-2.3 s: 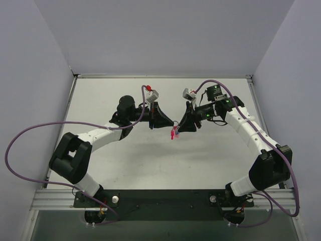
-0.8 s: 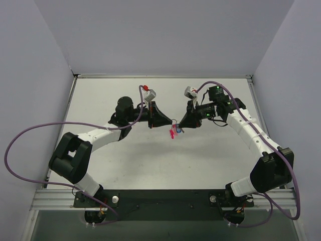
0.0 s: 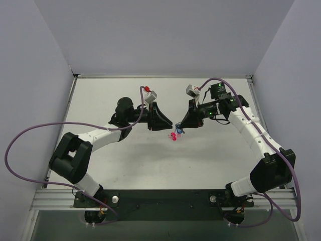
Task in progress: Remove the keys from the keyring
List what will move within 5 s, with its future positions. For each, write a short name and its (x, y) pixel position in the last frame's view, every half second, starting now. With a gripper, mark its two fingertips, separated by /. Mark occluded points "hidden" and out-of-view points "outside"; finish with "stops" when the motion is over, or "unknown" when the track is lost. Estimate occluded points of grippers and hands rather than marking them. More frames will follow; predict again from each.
keyring with keys, blue tag and pink charm: (177, 132) (179, 135) (181, 140) (180, 140) (180, 141) (181, 143) (181, 144) stops
robot's left gripper: (172, 123)/(173, 126) (176, 128)/(176, 131) (178, 129)/(177, 133) (179, 132)/(179, 135) (180, 134)/(179, 137) (180, 136)/(179, 138) (180, 137)/(180, 138) (180, 138)/(180, 138) (180, 137)/(180, 137) (179, 135)/(179, 135) (178, 133)/(178, 133)
robot's right gripper: (180, 126)/(180, 125) (181, 131)/(181, 129) (180, 134)/(180, 133) (181, 135)/(181, 134) (182, 137)/(182, 136) (183, 138)/(182, 137) (183, 138)/(182, 137) (184, 138)/(183, 137) (184, 137)/(184, 136) (186, 137)/(185, 135) (187, 136)/(187, 135)

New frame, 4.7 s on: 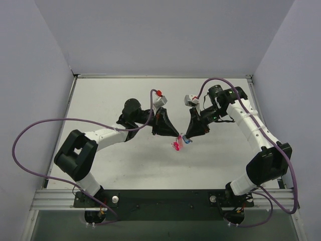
keyring with keys, blue tag and pink charm: (181, 142) (185, 143) (185, 139) (185, 137) (184, 136) (182, 135) (184, 136) (185, 136) (187, 135) (188, 130) (187, 131)
robot's right gripper: (186, 136)/(186, 135) (187, 137)/(187, 135) (186, 132)/(186, 131) (185, 129)/(185, 128) (185, 128)/(185, 127) (185, 128)/(185, 127) (185, 128)/(185, 126) (185, 128)/(185, 126) (189, 126)/(189, 124) (190, 122)/(190, 121) (191, 122)/(191, 121)

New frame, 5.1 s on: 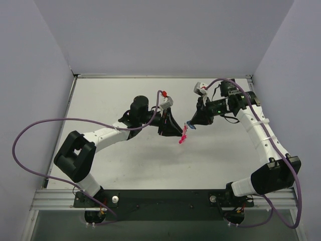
keyring with keys, blue tag and pink charm: (187, 131) (181, 136) (183, 132) (184, 128) (183, 127) (181, 127) (182, 127) (182, 126) (180, 127) (179, 128) (185, 127)
robot's left gripper: (183, 131)/(183, 134) (183, 130)/(183, 135) (182, 129)/(183, 134) (182, 126)/(183, 131) (179, 122)/(181, 127) (179, 121)/(181, 126) stops
robot's right gripper: (190, 123)/(191, 121) (186, 125)/(186, 124) (185, 124)/(185, 123) (183, 123)/(184, 122) (183, 121)/(184, 120) (183, 121)/(183, 120) (182, 121)/(182, 120) (182, 121)/(182, 120) (183, 121)/(183, 120) (183, 122)/(183, 121) (186, 119)/(187, 118)

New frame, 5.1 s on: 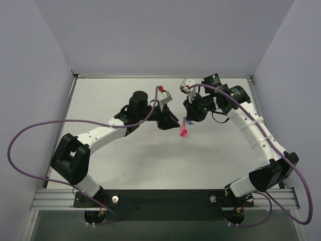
keyring with keys, blue tag and pink charm: (186, 127) (186, 130) (185, 131) (184, 131) (185, 130) (185, 129) (185, 131) (186, 132) (188, 128) (187, 128) (180, 133)
robot's left gripper: (178, 120)/(180, 125) (181, 124)/(183, 129) (183, 125)/(184, 131) (182, 122)/(185, 127) (182, 121)/(185, 126) (182, 122)/(184, 126) (182, 123)/(183, 125) (183, 124)/(183, 124) (184, 128)/(185, 131) (182, 124)/(185, 131) (183, 123)/(186, 130)
robot's right gripper: (187, 119)/(188, 117) (188, 124)/(189, 123) (185, 124)/(186, 123) (185, 125)/(186, 124) (185, 125)/(186, 124) (186, 124)/(187, 123) (186, 124)/(186, 123) (186, 124)/(187, 123) (188, 123)/(189, 122) (188, 123)/(189, 122) (185, 123)/(186, 122)

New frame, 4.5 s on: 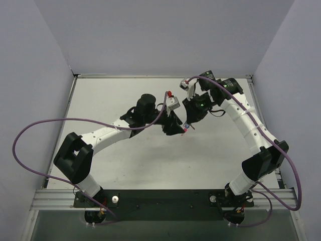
keyring with keys, blue tag and pink charm: (187, 128) (180, 134) (186, 133) (186, 131) (186, 132) (188, 134) (187, 135) (186, 134) stops
robot's left gripper: (182, 123)/(185, 131) (183, 123)/(186, 130) (184, 125)/(185, 129) (184, 125)/(185, 129) (183, 130)/(183, 130) (182, 128)/(183, 132) (184, 127)/(185, 132) stops

